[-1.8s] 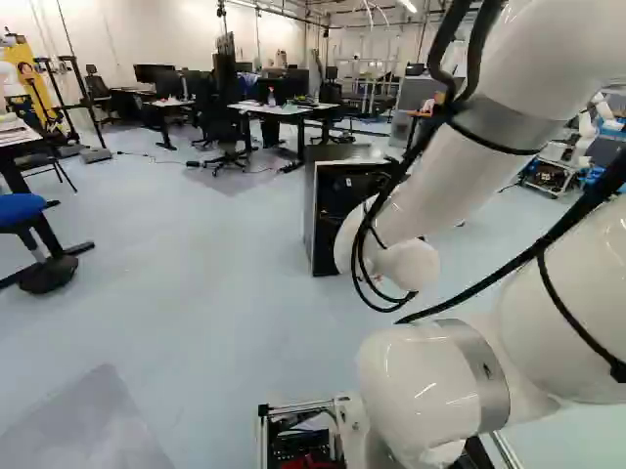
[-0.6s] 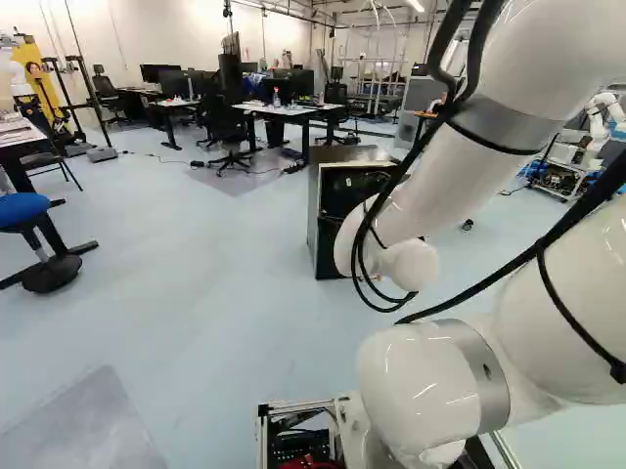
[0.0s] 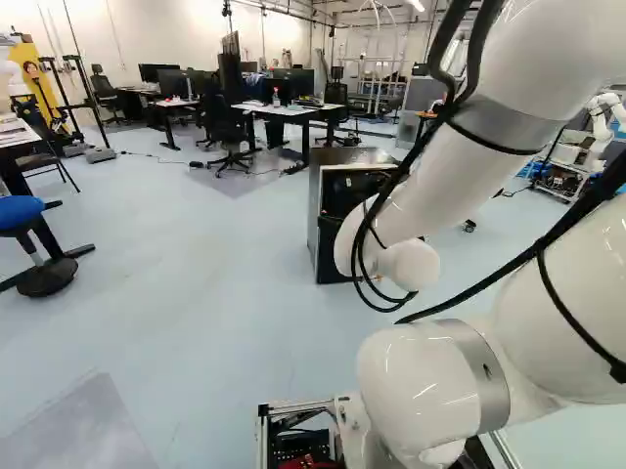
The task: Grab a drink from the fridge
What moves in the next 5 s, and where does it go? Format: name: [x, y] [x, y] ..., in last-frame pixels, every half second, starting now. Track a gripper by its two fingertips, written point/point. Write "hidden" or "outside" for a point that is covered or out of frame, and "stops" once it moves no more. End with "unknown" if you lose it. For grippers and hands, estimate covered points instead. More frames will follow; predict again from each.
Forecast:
black mini fridge door: [356, 225] [358, 229] [360, 233] [362, 236] [358, 240] [358, 244] [359, 245] [359, 247] [361, 250] [363, 253] [363, 255]

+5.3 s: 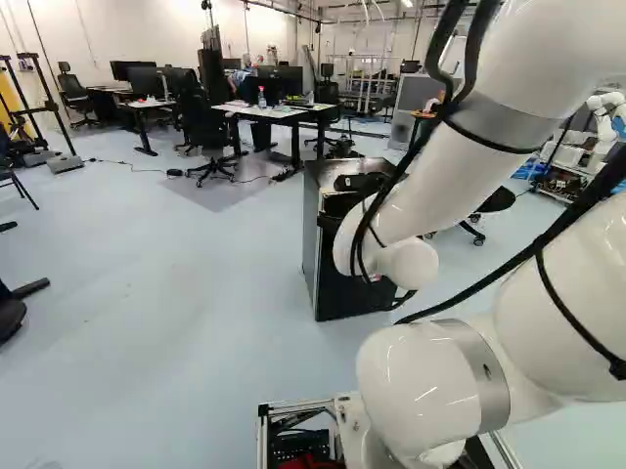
robot's right gripper: [323, 213]/[365, 211] [314, 209]/[356, 208] [307, 204]/[349, 205] [298, 200]/[340, 202] [293, 198]/[333, 201] [292, 197]/[331, 202] [292, 197]/[329, 203] [296, 196]/[331, 205] [302, 194]/[336, 206] [308, 193]/[340, 207] [311, 193]/[341, 210]

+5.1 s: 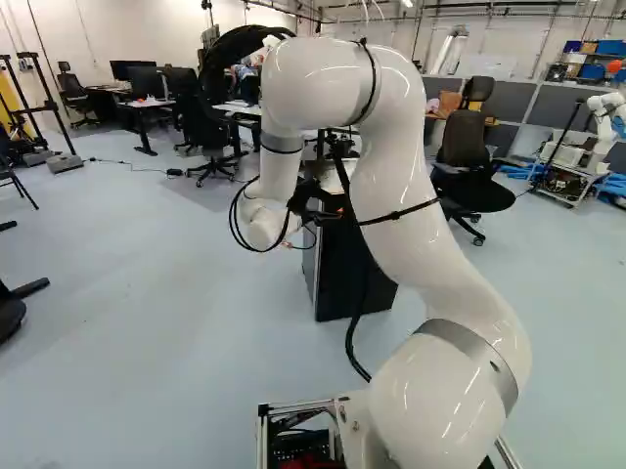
robot's right gripper: [311, 194]/[341, 211] [315, 196]/[344, 213] [318, 196]/[346, 213] [318, 197]/[347, 212] [318, 197]/[347, 212] [319, 198]/[348, 212] [322, 199]/[351, 214] [322, 199]/[351, 214] [325, 201]/[355, 217] [324, 206]/[355, 221] [314, 206]/[345, 221]

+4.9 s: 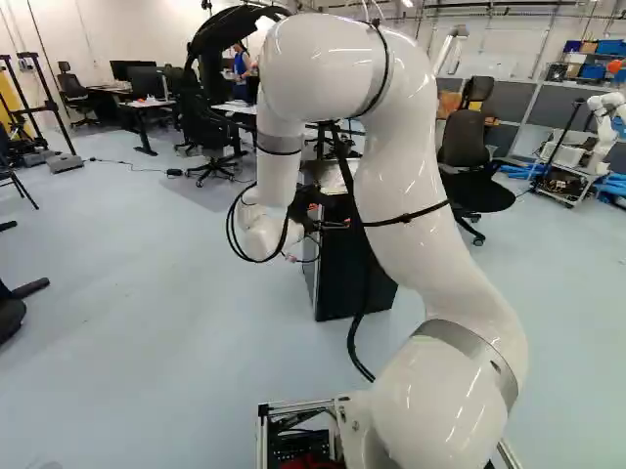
robot's right gripper: [316, 207]/[348, 221] [311, 204]/[341, 218] [312, 201]/[341, 216] [317, 199]/[346, 215] [322, 199]/[351, 215] [324, 199]/[352, 215] [326, 201]/[354, 218] [328, 205]/[358, 222] stops

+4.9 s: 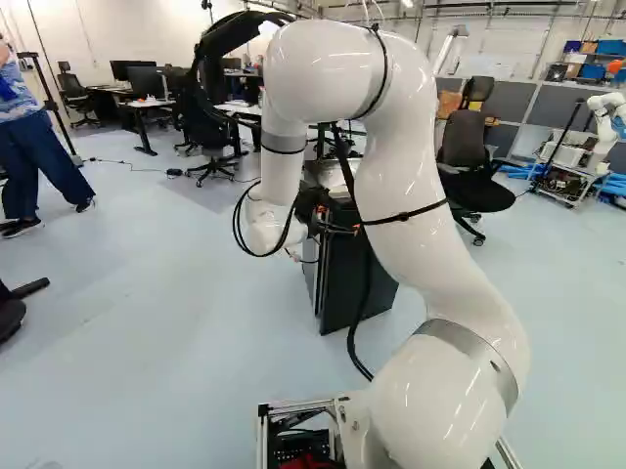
black mini fridge door: [368, 263] [367, 262] [369, 266] [374, 274] [383, 281] [394, 286] [408, 289] [423, 289] [436, 288] [446, 286] [456, 283]
robot's right gripper: [328, 209]/[358, 227] [335, 207]/[362, 226] [344, 212]/[372, 232] [358, 221]/[388, 243] [377, 231]/[409, 255] [401, 240]/[435, 267] [429, 247]/[460, 279] [453, 248]/[477, 284] [473, 251]/[489, 288] [492, 250]/[499, 287] [511, 248]/[511, 284]

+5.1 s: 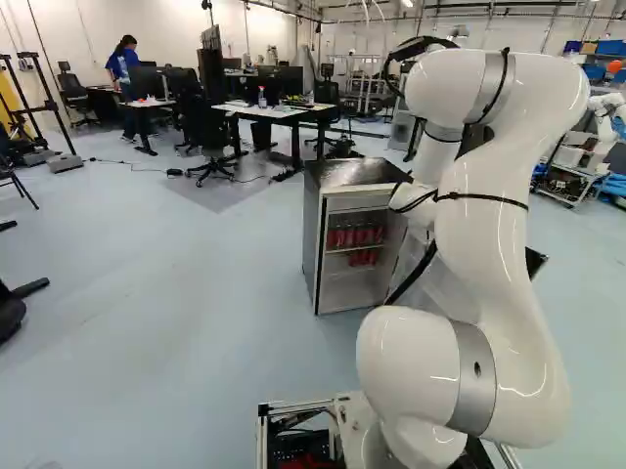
robot's right gripper: [515, 248]/[514, 284] [520, 248]/[518, 283] [505, 238]/[520, 274] [481, 227]/[513, 259] [459, 217]/[498, 243] [433, 211]/[473, 230] [408, 211]/[446, 224] [388, 215]/[425, 223] [370, 223]/[405, 226] [354, 232]/[387, 231] [348, 240]/[380, 238]

